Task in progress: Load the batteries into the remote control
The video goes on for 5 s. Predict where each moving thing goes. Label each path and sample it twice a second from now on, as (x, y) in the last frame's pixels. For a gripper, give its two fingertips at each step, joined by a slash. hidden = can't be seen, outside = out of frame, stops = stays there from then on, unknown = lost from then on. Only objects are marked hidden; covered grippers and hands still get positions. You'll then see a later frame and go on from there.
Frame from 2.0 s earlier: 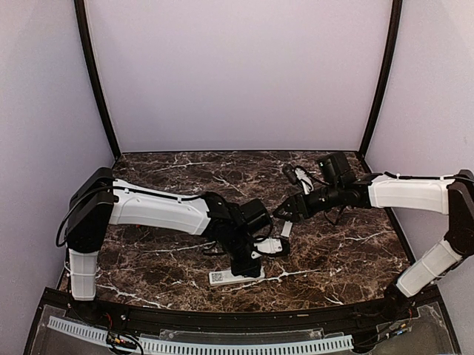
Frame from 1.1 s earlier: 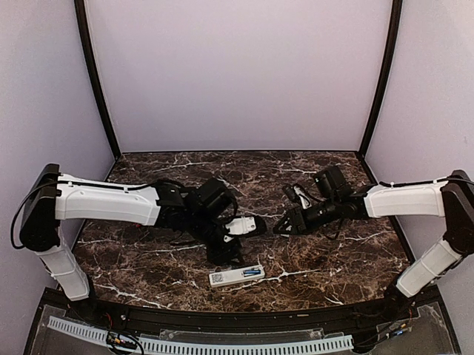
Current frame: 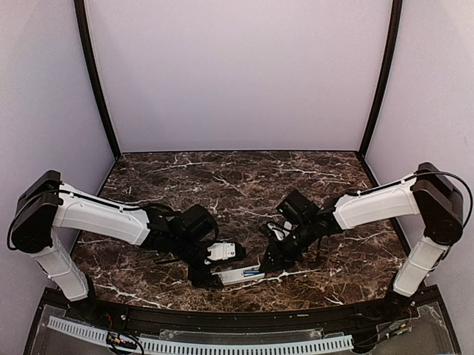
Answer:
blue battery: (252, 272) (252, 272) (252, 272) (252, 272) (252, 272) (246, 287) (231, 326) (230, 328) (230, 328) hidden hidden
robot's left gripper: (222, 265)/(222, 287) (222, 270)/(222, 290) (223, 269)/(223, 288) (224, 269)/(224, 288) (224, 269)/(224, 288) (226, 271)/(226, 286) (226, 271)/(227, 286) (220, 241)/(225, 257) (184, 205)/(202, 222) (163, 195)/(183, 209) (165, 198)/(184, 213)
robot's right gripper: (261, 271)/(264, 271) (259, 271)/(261, 271) (260, 271)/(262, 271) (261, 273)/(263, 273) (258, 272)/(260, 272) (257, 269)/(258, 270) (249, 268)/(250, 268) (238, 262)/(243, 258) (224, 329)/(233, 310) (222, 334)/(226, 325) (227, 330)/(230, 324)

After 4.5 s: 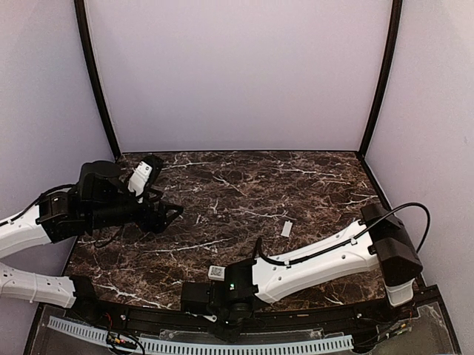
blue battery: hidden hidden hidden (229, 231) (213, 188) (206, 162) (204, 162) (203, 162) (203, 166) (204, 174) (208, 191)
robot's left gripper: (163, 195)/(183, 209) (165, 198)/(185, 213) (166, 199)/(185, 215) (168, 200)/(185, 215) (198, 183)/(210, 204) (208, 174)/(214, 185) (206, 169)/(209, 173) (205, 168)/(210, 175) (207, 169)/(212, 175) (209, 177)/(211, 180) (211, 196)/(213, 199)
robot's right gripper: (223, 334)/(227, 325) (227, 330)/(230, 324) (228, 328)/(229, 327) (230, 287)/(231, 286) (212, 181)/(213, 181) (205, 159)/(206, 159) (202, 161)/(203, 161) (201, 162)/(202, 162) (201, 164)/(202, 164) (203, 172)/(204, 172) (212, 163)/(235, 155)

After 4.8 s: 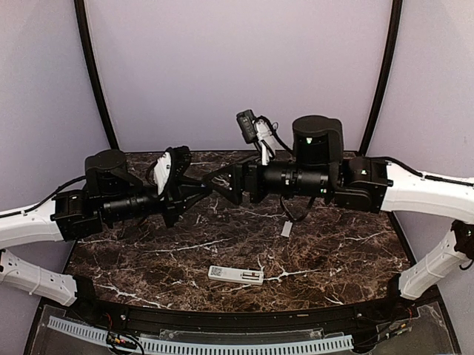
blue battery: (203, 185) (219, 204) (221, 208) (221, 209) (220, 210) (224, 216) (246, 242) (253, 254) (254, 263) (253, 271) (252, 271)
robot's left gripper: (210, 188)/(212, 191) (221, 206)/(222, 210) (223, 210)/(224, 214) (223, 210)/(224, 214) (222, 209)/(223, 213) (222, 210)/(223, 220) (225, 254)/(222, 281) (222, 264)/(219, 289) (219, 265)/(219, 284) (220, 274)/(220, 285) (220, 275)/(221, 286)
robot's right gripper: (205, 177)/(226, 168) (221, 182)/(237, 178) (225, 209)/(232, 207) (223, 206)/(225, 206) (222, 210)/(226, 209) (226, 213)/(227, 212) (255, 239)/(256, 239) (257, 254)/(258, 254) (258, 258)/(259, 258) (259, 269)/(260, 269) (257, 268)/(258, 268)

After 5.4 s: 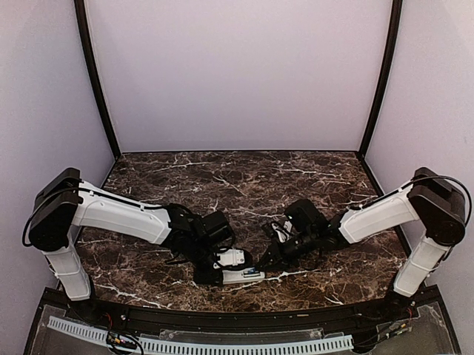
robot's left gripper: (220, 275)/(221, 286) (220, 275)/(221, 286) (223, 272)/(226, 289) (245, 260)/(247, 267) (246, 262)/(247, 270) (248, 268)/(248, 275) stops

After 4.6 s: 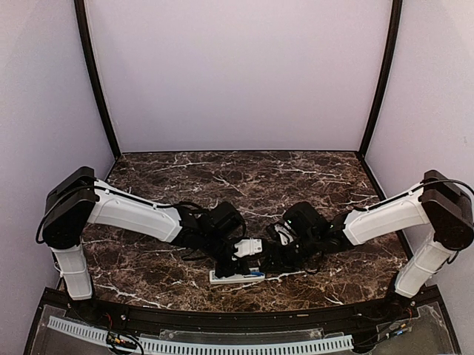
robot's left gripper: (248, 274)/(248, 275) (247, 270)/(247, 274) (234, 260)/(235, 280) (224, 261)/(226, 289) (223, 267)/(224, 287) (225, 269)/(226, 287) (226, 270)/(227, 287) (228, 270)/(229, 288) (244, 260)/(246, 273) (248, 261)/(251, 271) (243, 261)/(246, 272)

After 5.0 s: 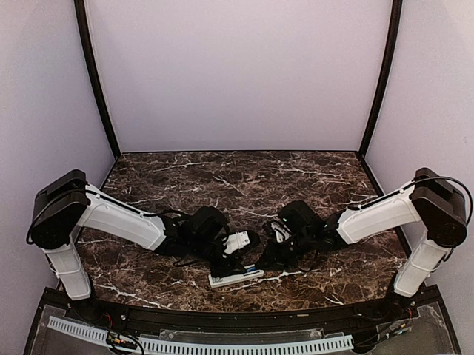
robot's left gripper: (242, 261)/(245, 272) (247, 262)/(249, 272) (248, 267)/(249, 273) stops

